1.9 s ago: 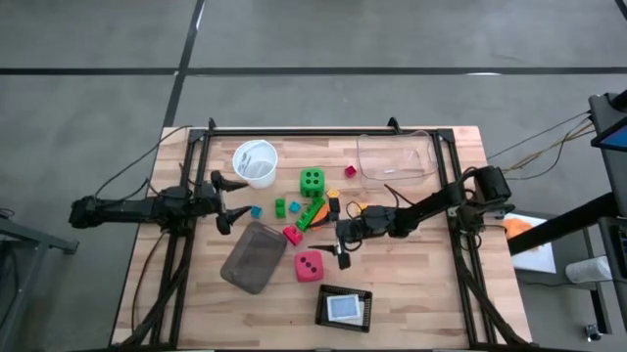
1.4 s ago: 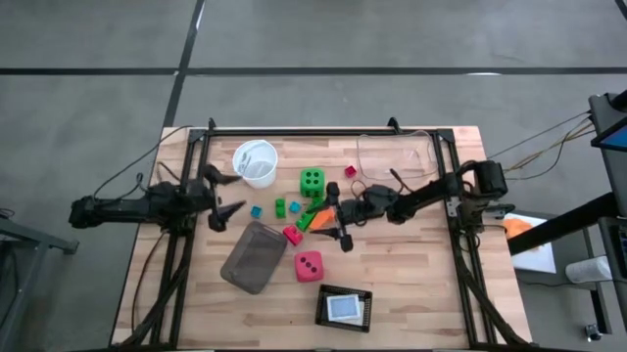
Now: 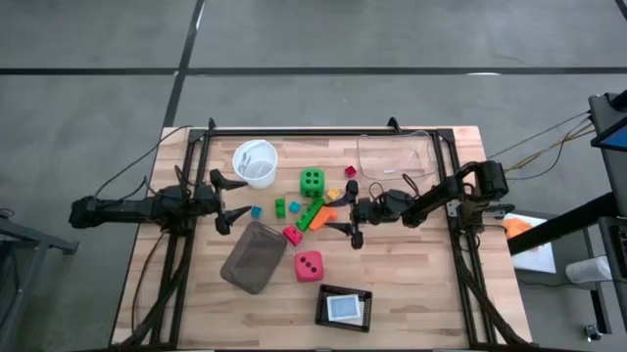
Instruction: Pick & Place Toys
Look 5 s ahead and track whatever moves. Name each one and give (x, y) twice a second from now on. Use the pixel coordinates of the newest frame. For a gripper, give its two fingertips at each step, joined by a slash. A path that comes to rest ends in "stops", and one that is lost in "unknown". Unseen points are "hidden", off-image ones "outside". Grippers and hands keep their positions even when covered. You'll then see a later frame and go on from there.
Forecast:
robot's right gripper: (324, 223)/(323, 207) (316, 222)/(316, 207) (319, 225)/(319, 211) (325, 225)/(323, 211) (327, 225)/(323, 211) (335, 228)/(329, 207) (328, 231)/(320, 209) (330, 233)/(319, 213) (338, 235)/(330, 217) (338, 230)/(335, 222) (341, 229)/(339, 221)

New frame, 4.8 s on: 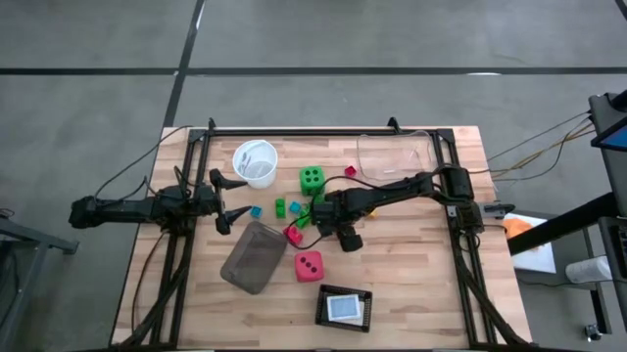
orange toy block: hidden hidden hidden (335, 213) (345, 195) (358, 171) (370, 152) (378, 149) (378, 152) (377, 157) (374, 164)
robot's right gripper: (341, 231)/(338, 222) (332, 230)/(329, 221) (318, 229)/(316, 219) (331, 219)/(330, 209) (335, 214)/(336, 204) (344, 178)/(350, 170) (366, 154)/(374, 149) (375, 156)/(382, 152) (379, 160)/(386, 155) (372, 164)/(386, 155) (360, 178)/(371, 165)

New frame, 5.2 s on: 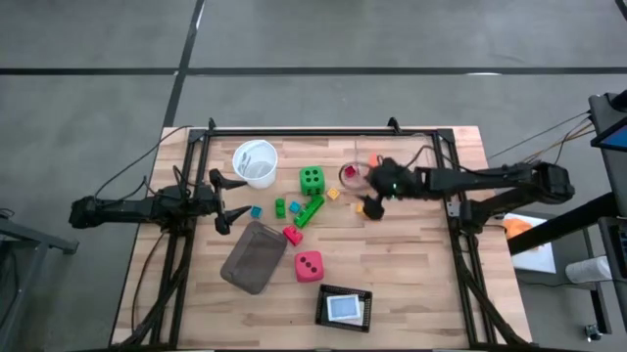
yellow toy block: (365, 209) (365, 209) hidden hidden hidden (330, 228) (335, 207) (352, 172) (379, 154) (378, 157) hidden
robot's right gripper: (356, 197)/(364, 181) (360, 224)/(363, 206) (364, 219)/(367, 202) (365, 218)/(366, 210) (358, 226)/(359, 219) (327, 234)/(327, 227) (333, 223)/(332, 215) (353, 170)/(358, 165) (377, 161)/(382, 157) (372, 169)/(385, 159) (372, 167)/(389, 155)

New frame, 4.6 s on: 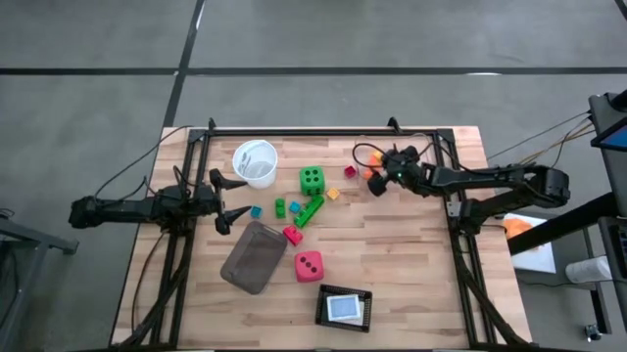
yellow toy block: (378, 157) hidden hidden (366, 163) (362, 163) (362, 163) hidden hidden hidden hidden (362, 163)
robot's right gripper: (370, 169)/(385, 157) (372, 167)/(389, 155) (343, 190)/(353, 172) (333, 199)/(338, 187) (327, 200)/(331, 189) (331, 206)/(335, 190) (332, 204)/(336, 186) (332, 203)/(335, 185) (332, 201)/(335, 189) (333, 201)/(334, 195) (333, 203)/(334, 196)

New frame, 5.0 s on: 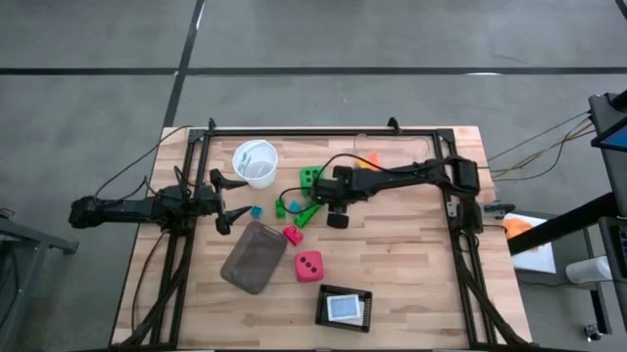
small yellow die: hidden (312, 209) (346, 177) hidden hidden (387, 177) stops
robot's right gripper: (333, 203)/(334, 196) (312, 215)/(312, 207) (337, 189)/(339, 181) (372, 158)/(378, 153) (370, 165)/(376, 159) (366, 165)/(378, 154) (360, 168)/(372, 155) (345, 157)/(352, 147) (339, 160)/(339, 160) (349, 160)/(349, 160) (352, 162)/(352, 162)

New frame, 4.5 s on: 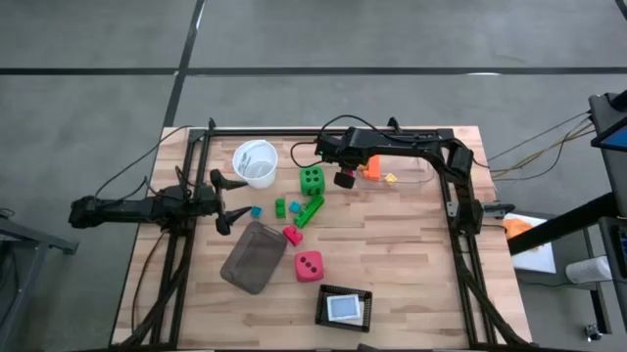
robot's right gripper: (349, 160)/(349, 160) (352, 162)/(352, 162) (345, 173)/(345, 173) (346, 175)/(346, 175) (347, 176)/(347, 166) (343, 188)/(342, 169) (347, 183)/(347, 167) (347, 186)/(346, 174) (345, 188)/(345, 182) (346, 202)/(345, 197) (325, 224)/(324, 218)

